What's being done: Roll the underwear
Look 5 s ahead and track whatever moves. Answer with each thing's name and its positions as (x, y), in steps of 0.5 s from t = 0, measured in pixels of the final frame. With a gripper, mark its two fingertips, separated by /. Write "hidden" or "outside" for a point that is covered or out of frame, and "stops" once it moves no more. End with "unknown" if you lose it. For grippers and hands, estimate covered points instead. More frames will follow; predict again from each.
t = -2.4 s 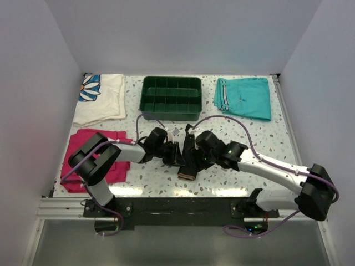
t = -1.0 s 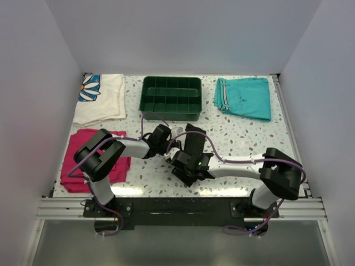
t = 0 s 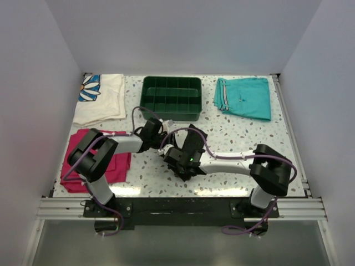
robot's left gripper: (177, 156)/(181, 155) (172, 156)/(178, 155) (175, 162)/(180, 162) (179, 165)/(181, 165) (179, 165)/(181, 165) (179, 165)/(181, 165) (179, 165)/(181, 165) (164, 151)/(171, 150) (157, 152)/(165, 150) (156, 154)/(164, 152) (155, 155)/(164, 153)
robot's right gripper: (182, 176)/(184, 174) (171, 177)/(182, 167) (181, 175)/(191, 165) (179, 179)/(187, 169) (180, 183)/(186, 175) (183, 180)/(187, 173) (185, 176)/(187, 174) (180, 179)/(182, 177) (174, 176)/(175, 174) (174, 169)/(175, 169) (177, 169)/(179, 169)

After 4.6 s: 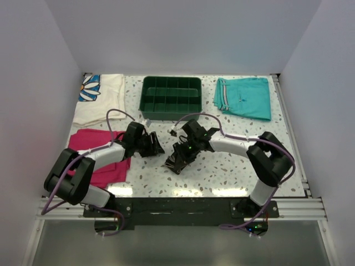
robot's left gripper: (156, 154)/(164, 152) (155, 156)/(164, 155) (158, 161)/(166, 161) (163, 158)/(171, 162) (168, 157)/(175, 161) (172, 158)/(174, 160) (175, 155)/(176, 156) (176, 154)/(178, 154) stops
robot's right gripper: (175, 169)/(176, 169) (178, 169)/(179, 169) (179, 168)/(180, 168) (179, 167)/(181, 167) (179, 167)/(181, 167) (179, 167)/(181, 167) (181, 155)/(189, 152) (177, 162)/(184, 155) (178, 166)/(183, 159) (180, 165)/(186, 157) (182, 164)/(187, 157)

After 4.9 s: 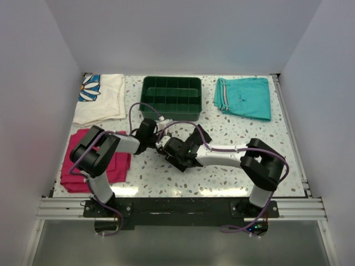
black underwear: (191, 149) (191, 149) (189, 149) (182, 158) (180, 161) stops
robot's left gripper: (178, 154)/(179, 154) (177, 153)/(178, 154) (160, 145)/(168, 145) (153, 148)/(161, 147) (152, 153)/(160, 153) (156, 158)/(164, 158) (155, 164)/(166, 162) (159, 167)/(171, 163) (163, 169)/(171, 165) (166, 167)/(173, 164) (168, 167)/(170, 166)
robot's right gripper: (181, 164)/(187, 157) (183, 162)/(186, 158) (178, 164)/(181, 161) (169, 176)/(171, 173) (169, 177)/(172, 176) (170, 176)/(173, 176) (170, 176)/(173, 175) (172, 175)/(176, 174) stops

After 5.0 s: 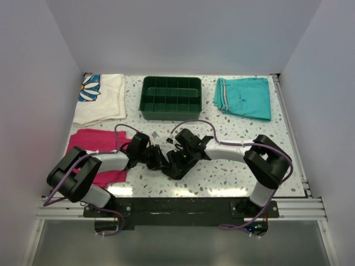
black underwear: (183, 161) (184, 161) (185, 162) (185, 162) (186, 162) (187, 163) (189, 166) (192, 167) stops
robot's left gripper: (169, 167)/(170, 166) (170, 167)/(172, 166) (171, 167)/(173, 166) (171, 167)/(173, 166) (172, 167)/(174, 166) (170, 167)/(173, 165) (159, 159)/(164, 157) (159, 159)/(166, 157) (169, 165)/(178, 163) (171, 165)/(181, 161) (177, 167)/(182, 165)
robot's right gripper: (171, 176)/(178, 173) (173, 175)/(181, 166) (172, 176)/(179, 166) (173, 177)/(179, 168) (177, 178)/(181, 173) (177, 178)/(179, 175) (178, 178)/(180, 176) (180, 178)/(183, 178) (184, 176)/(186, 176) stops

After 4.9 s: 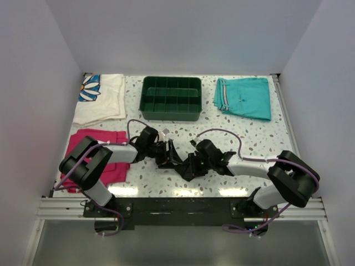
black underwear: (194, 166) (195, 166) (197, 165) (197, 164) (183, 158) (174, 154) (173, 154) (173, 154) (173, 154) (174, 156) (174, 157)
robot's left gripper: (175, 167)/(183, 163) (179, 167)/(181, 166) (181, 165)/(182, 165) (179, 164)/(180, 164) (172, 163)/(173, 163) (155, 160)/(156, 159) (157, 160)/(158, 159) (158, 160)/(159, 159) stops
robot's right gripper: (185, 176)/(187, 176) (183, 178)/(186, 177) (188, 177)/(196, 172) (209, 164)/(215, 164) (209, 170)/(215, 169) (190, 165)/(197, 162) (163, 169)/(168, 163) (161, 167)/(167, 161) (162, 166)/(168, 160) (166, 167)/(167, 166) (166, 168)/(166, 168)

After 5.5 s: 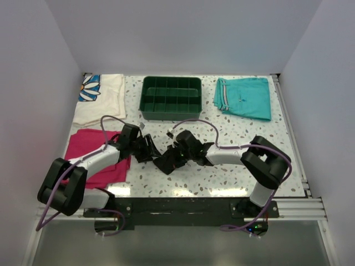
black underwear: (174, 158) (174, 158) (174, 158) (174, 158) (175, 157) (174, 158) (174, 157) (175, 157) (176, 157) (178, 160) (181, 164)
robot's left gripper: (153, 159)/(161, 155) (153, 163)/(160, 159) (157, 160)/(162, 157) (160, 159)/(160, 159) (159, 159)/(160, 159) (161, 159)/(161, 159) (161, 159)/(162, 159) (161, 159)/(162, 159) (157, 160)/(164, 157) (150, 157)/(160, 151) (153, 154)/(163, 149)
robot's right gripper: (166, 168)/(166, 168) (165, 168)/(166, 168) (165, 168)/(166, 168) (166, 173)/(174, 168) (163, 169)/(172, 159) (159, 172)/(165, 162) (162, 172)/(167, 163) (166, 168)/(168, 165) (168, 169)/(169, 168) (169, 173)/(170, 171) (174, 172)/(175, 172)

